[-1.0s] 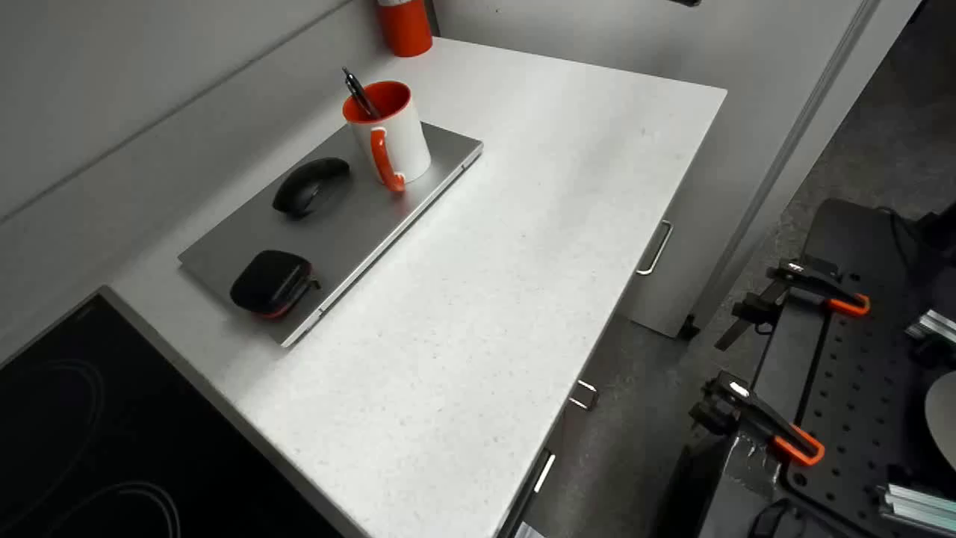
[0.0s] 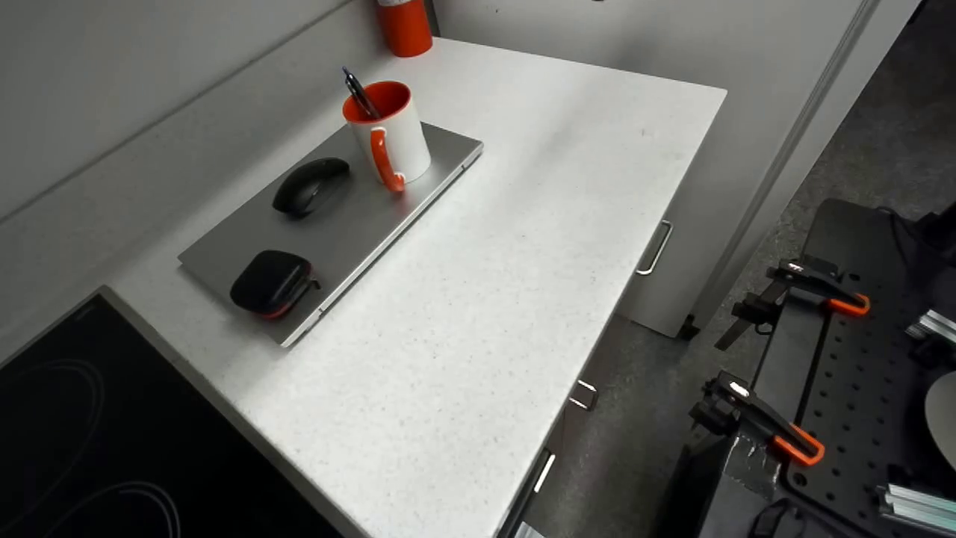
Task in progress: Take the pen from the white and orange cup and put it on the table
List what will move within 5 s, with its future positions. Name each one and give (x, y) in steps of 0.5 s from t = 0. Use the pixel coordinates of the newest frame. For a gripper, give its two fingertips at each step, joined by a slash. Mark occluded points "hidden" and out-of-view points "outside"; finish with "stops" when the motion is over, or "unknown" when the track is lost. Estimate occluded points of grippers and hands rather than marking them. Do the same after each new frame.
black pen: (369, 109) (369, 109) (369, 109) (369, 109) (369, 109) (369, 109) (369, 109) (369, 109) (369, 109) (375, 109) (374, 87)
black robot gripper: outside outside outside (436, 49)/(501, 25) (382, 45)/(450, 22) (347, 66)/(411, 42) (348, 76)/(411, 52) (330, 76)/(392, 52) (329, 90)/(378, 69) (352, 87)/(365, 81) (348, 59)/(360, 54)

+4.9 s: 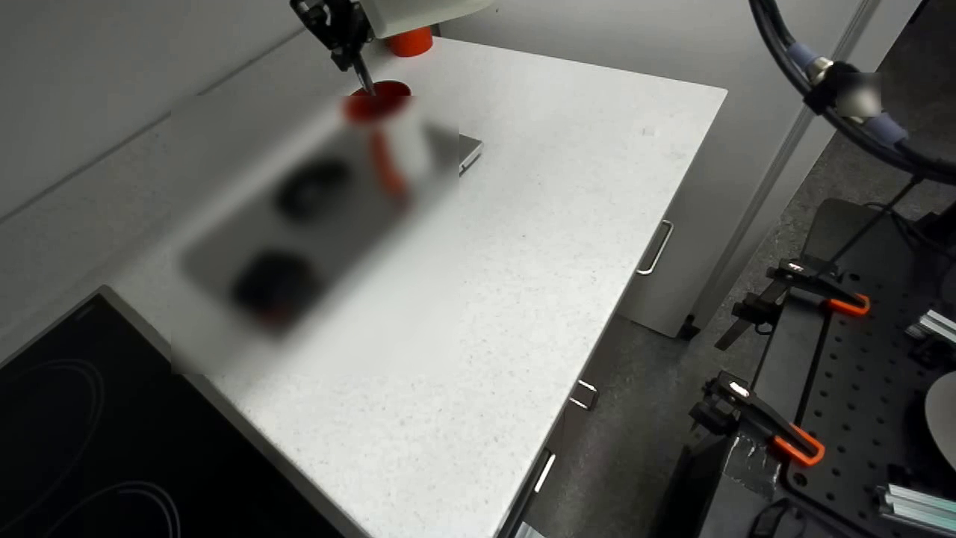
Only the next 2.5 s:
black pen: (372, 96) (392, 37) (512, 52) (542, 129) (554, 136) (554, 136)
black robot gripper: (345, 69)/(357, 63) (370, 1)/(382, 1) (480, 22)/(491, 16) (506, 114)/(518, 106) (494, 114)/(521, 100) (480, 97)/(533, 69)

